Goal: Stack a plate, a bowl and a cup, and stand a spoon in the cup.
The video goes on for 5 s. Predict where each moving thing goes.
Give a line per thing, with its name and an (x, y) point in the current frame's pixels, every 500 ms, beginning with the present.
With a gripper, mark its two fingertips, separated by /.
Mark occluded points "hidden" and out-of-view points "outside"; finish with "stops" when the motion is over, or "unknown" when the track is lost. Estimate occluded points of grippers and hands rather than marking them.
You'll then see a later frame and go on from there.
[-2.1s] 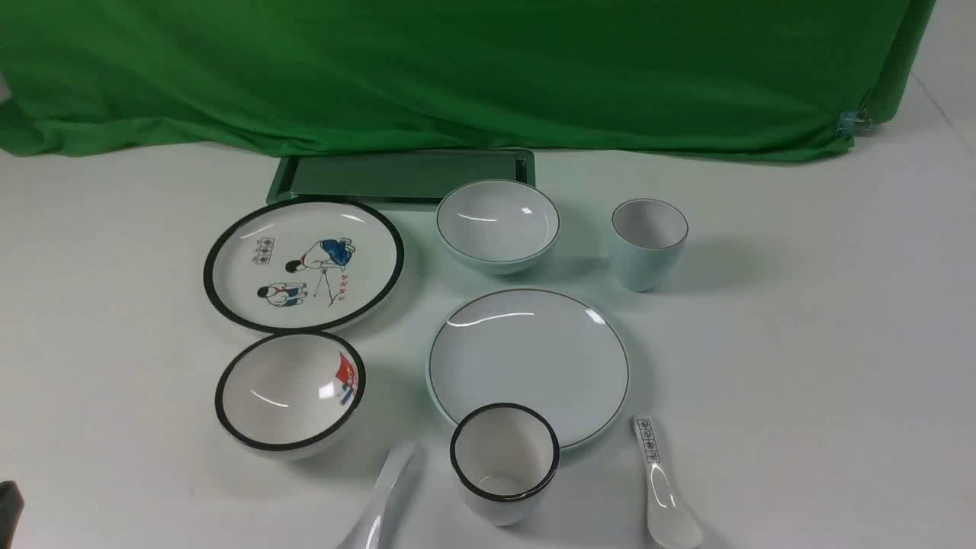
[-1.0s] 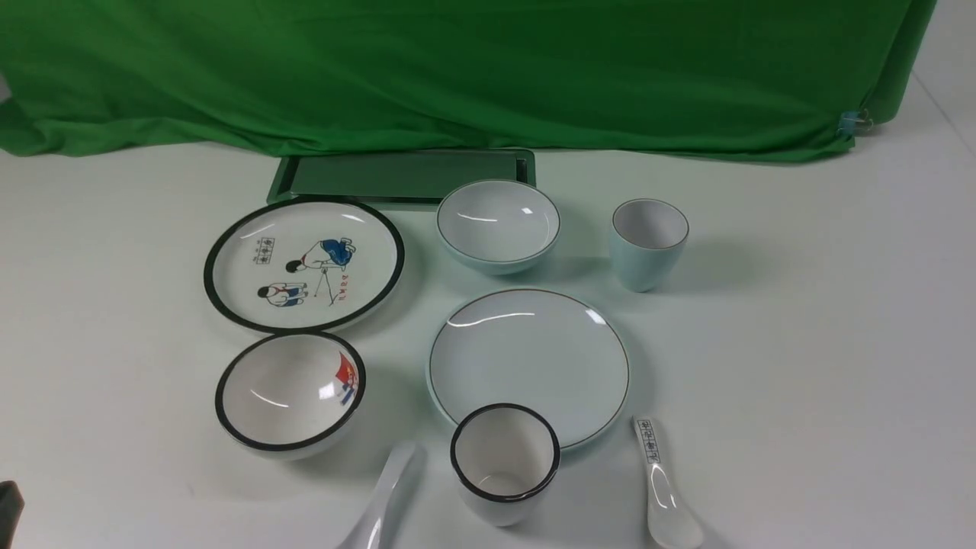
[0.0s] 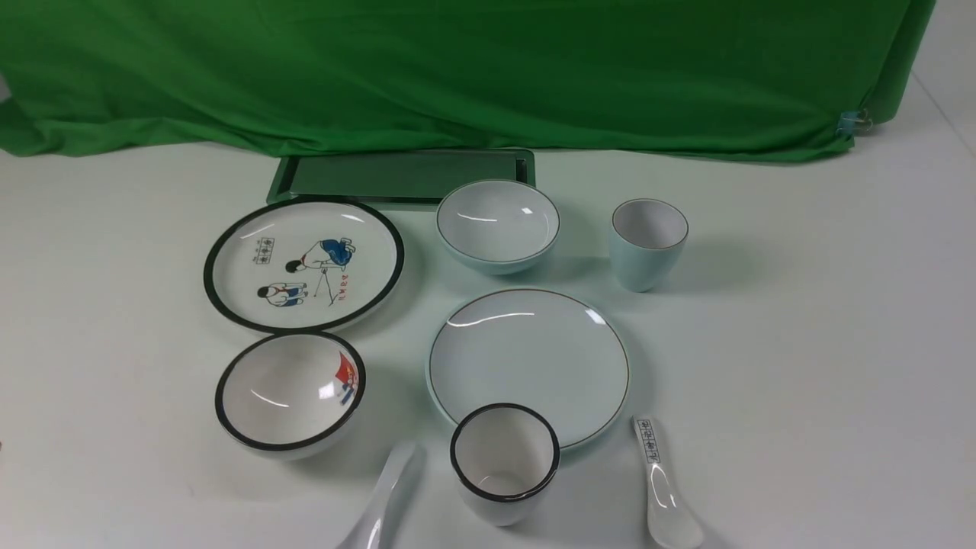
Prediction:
pale blue bowl: (497, 226) (497, 226) (497, 226) (497, 226) (497, 226) (497, 226) (504, 231) (500, 175) (503, 243) (518, 345) (526, 337)
robot's left gripper: outside outside outside (189, 272)/(190, 273) (407, 159)/(412, 161) (424, 172)/(465, 178) (459, 211)/(466, 212) (442, 155)/(445, 156) (441, 194)/(443, 194) (481, 299)/(483, 300) (463, 275)/(493, 288)
robot's right gripper: outside outside outside (952, 349)/(953, 349) (797, 437)/(798, 436) (790, 413)/(792, 410) (780, 386)/(784, 382) (779, 387)/(785, 381) (779, 386)/(785, 380) (778, 377)/(786, 369) (772, 336)/(808, 307)

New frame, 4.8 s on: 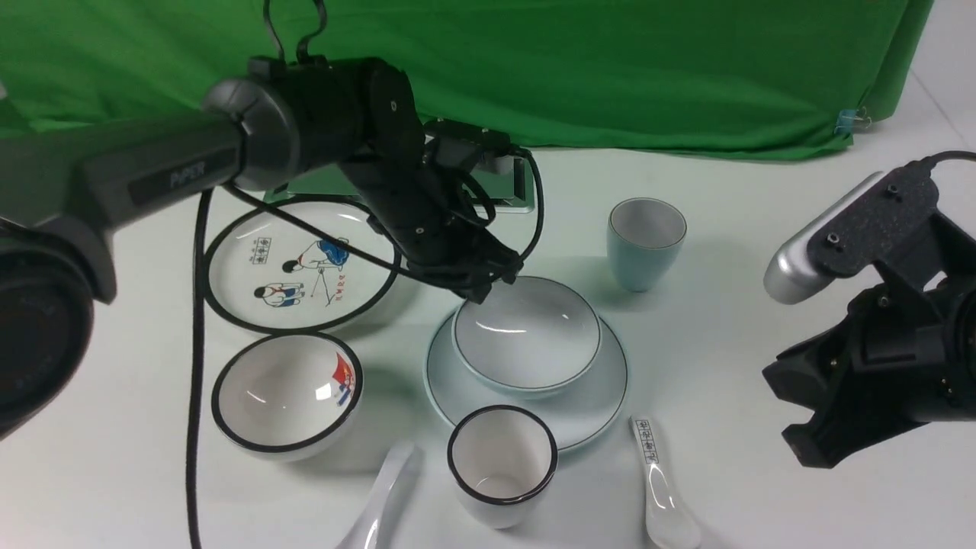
pale blue cup: (648, 244) (648, 244) (648, 244) (621, 258) (575, 281) (538, 301) (534, 309) stops
plain white spoon: (377, 505) (377, 505) (377, 505) (377, 505) (377, 505) (377, 505) (377, 505) (377, 505) (377, 505) (356, 500) (423, 341)
robot's left gripper: (477, 290)/(485, 294) (401, 154)/(447, 176) (322, 165)/(323, 166) (321, 219)/(321, 219) (288, 204)/(289, 205) (264, 270)/(265, 270) (294, 329)/(301, 333) (327, 440)/(386, 479) (369, 465)/(415, 492) (386, 479)/(399, 487) (463, 203)/(480, 209)
robot's right gripper: (776, 376)/(789, 364) (768, 213)/(823, 185) (686, 213)/(735, 193) (663, 235)/(671, 232) (643, 206)/(648, 202) (555, 276)/(561, 271) (558, 288)/(590, 260) (676, 170)/(713, 131) (723, 274)/(752, 237) (719, 269)/(748, 232) (754, 243)/(784, 204)

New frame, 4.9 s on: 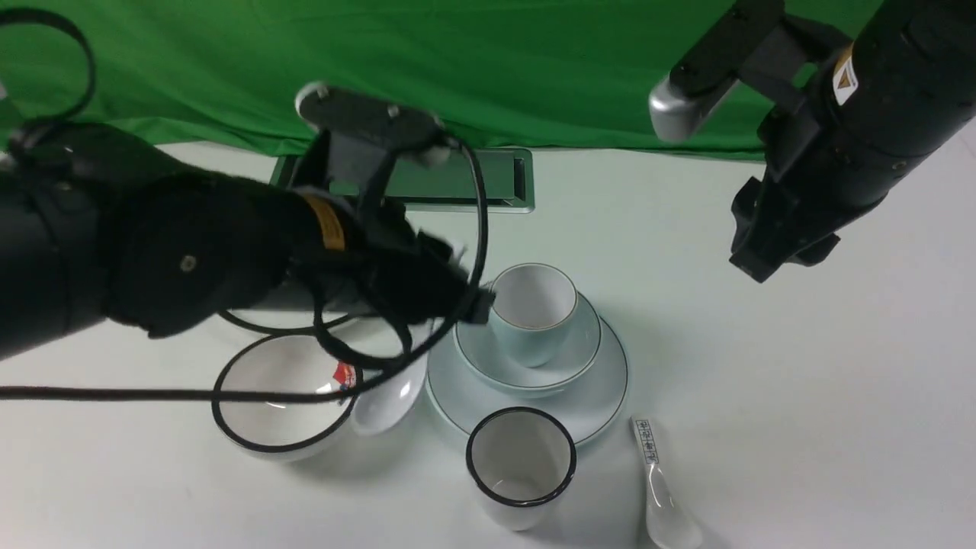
plain white spoon: (400, 368) (518, 235) (546, 233) (548, 262) (550, 273) stops
robot's left gripper: (433, 291)/(449, 298) (530, 168)/(545, 172) (563, 169)/(577, 174) (561, 215)/(577, 221) (413, 192)/(467, 218) (189, 342)/(189, 342) (6, 478)/(6, 478) outside stops
robot's right gripper: (744, 253)/(774, 213) (787, 212)/(821, 169) (786, 210)/(820, 168) (784, 207)/(818, 164) (796, 200)/(836, 163) (913, 208)/(918, 204) outside outside outside outside outside

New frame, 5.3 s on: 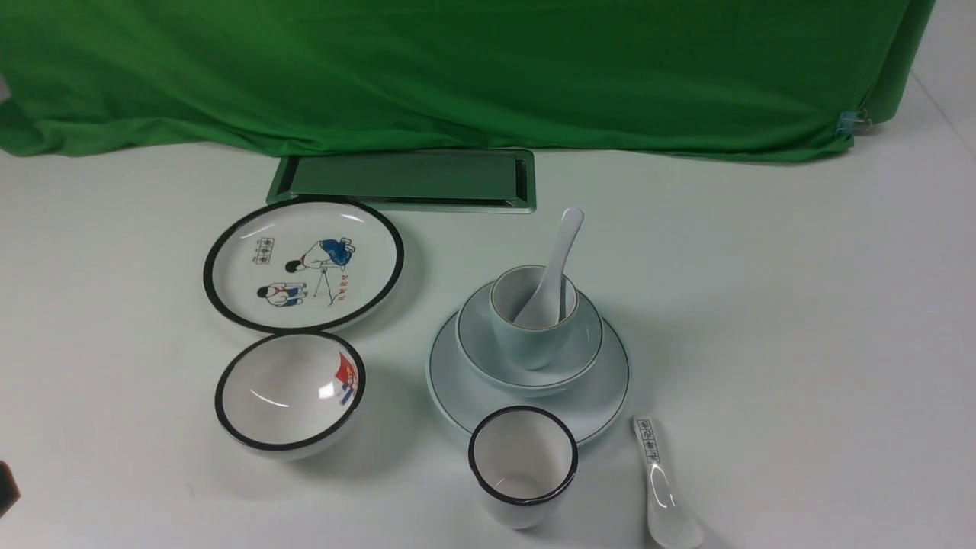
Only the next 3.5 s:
robot's left gripper: outside outside outside (10, 481)/(11, 481) (24, 497)/(25, 497) stops

